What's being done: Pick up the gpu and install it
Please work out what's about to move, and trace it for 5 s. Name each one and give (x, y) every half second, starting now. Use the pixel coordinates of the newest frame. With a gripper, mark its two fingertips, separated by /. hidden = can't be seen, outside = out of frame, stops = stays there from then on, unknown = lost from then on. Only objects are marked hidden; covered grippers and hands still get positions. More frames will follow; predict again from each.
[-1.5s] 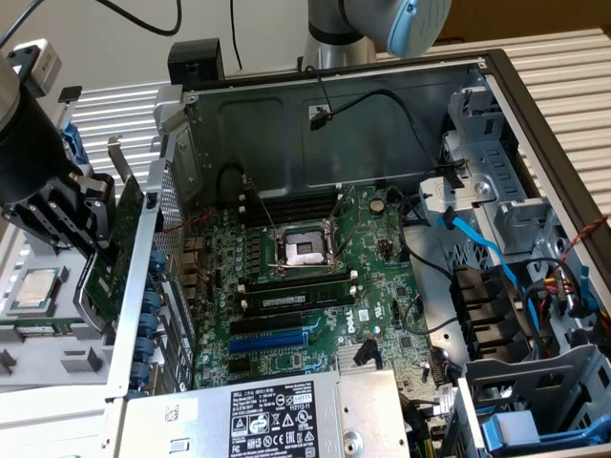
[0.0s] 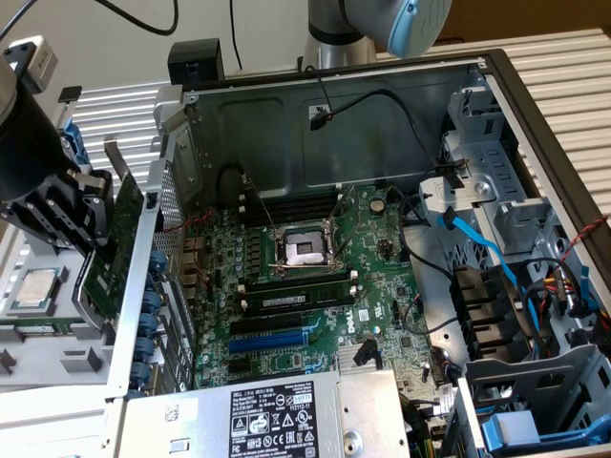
graphics card: (108, 242) (106, 237) (105, 231) (103, 226) (101, 220) (97, 211) (91, 196) (84, 177) (76, 157) (74, 138) (74, 122)
black two-finger gripper: (95, 259)/(109, 257) (92, 253)/(106, 251) (89, 247)/(104, 245) (87, 241)/(102, 239) (84, 236)/(99, 234) (80, 227)/(95, 225) (72, 212)/(88, 210) (64, 192)/(80, 190) (54, 171)/(71, 169) (52, 151)/(70, 148) (53, 132)/(71, 129)

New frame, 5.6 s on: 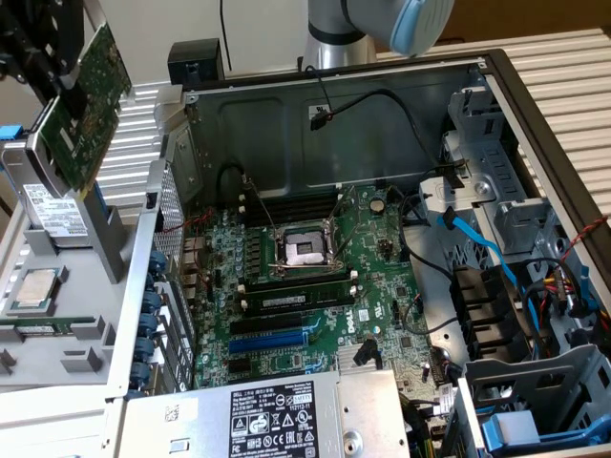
graphics card: (79, 109) (82, 102) (86, 96) (93, 90) (102, 85) (111, 83) (121, 80) (134, 75) (149, 70) (169, 69) (187, 69)
black two-finger gripper: (58, 117)/(76, 114) (62, 110)/(81, 107) (68, 103)/(86, 100) (76, 97)/(94, 94) (87, 93)/(105, 90) (97, 91)/(115, 88) (108, 88)/(126, 86) (122, 81)/(140, 79) (137, 74)/(155, 72) (158, 70)/(176, 68) (176, 68)/(195, 66)

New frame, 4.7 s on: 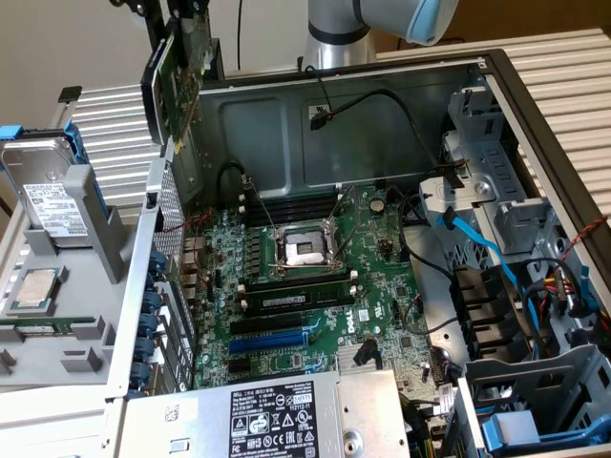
graphics card: (177, 69) (193, 70) (210, 70) (227, 71) (249, 72) (274, 73) (291, 77) (302, 86) (310, 96) (314, 99) (315, 99)
black two-finger gripper: (166, 69)/(184, 67) (183, 68)/(201, 66) (200, 68)/(219, 66) (218, 67)/(236, 65) (240, 66)/(258, 64) (264, 65)/(284, 63) (283, 70)/(303, 69) (293, 80)/(313, 79) (300, 90)/(321, 90) (304, 93)/(326, 93) (304, 93)/(326, 93)

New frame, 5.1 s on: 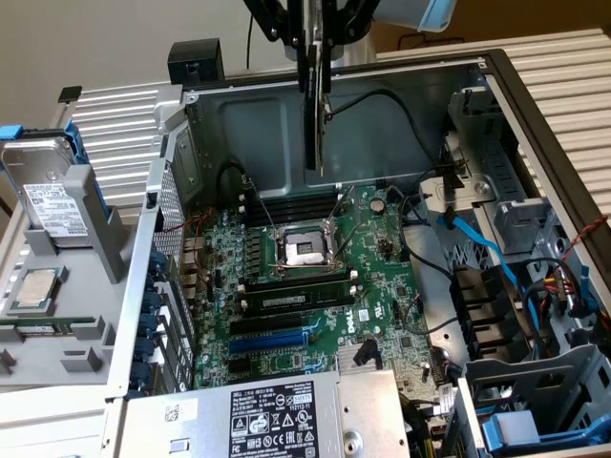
graphics card: (315, 99) (314, 99) (313, 99) (311, 99) (309, 99) (307, 98) (306, 98) stops
black two-finger gripper: (304, 93)/(326, 93) (303, 94)/(325, 93) (303, 95)/(324, 92) (302, 95)/(322, 92) (302, 96)/(321, 92) (301, 97)/(319, 92) (300, 98)/(318, 92) (299, 99)/(316, 93) (298, 100)/(314, 94) stops

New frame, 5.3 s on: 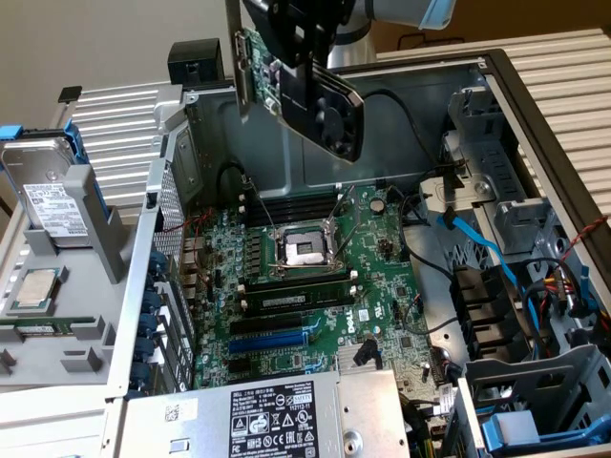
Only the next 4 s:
graphics card: (301, 98) (299, 99) (299, 102) (300, 104) (301, 108) (301, 113) (300, 119) (299, 126) (297, 134)
black two-finger gripper: (297, 105)/(311, 97) (297, 107)/(310, 99) (299, 109)/(311, 100) (303, 111)/(312, 102) (306, 114)/(313, 104) (309, 117)/(313, 107) (311, 123)/(313, 112) (314, 131)/(315, 119) (318, 138)/(317, 127)

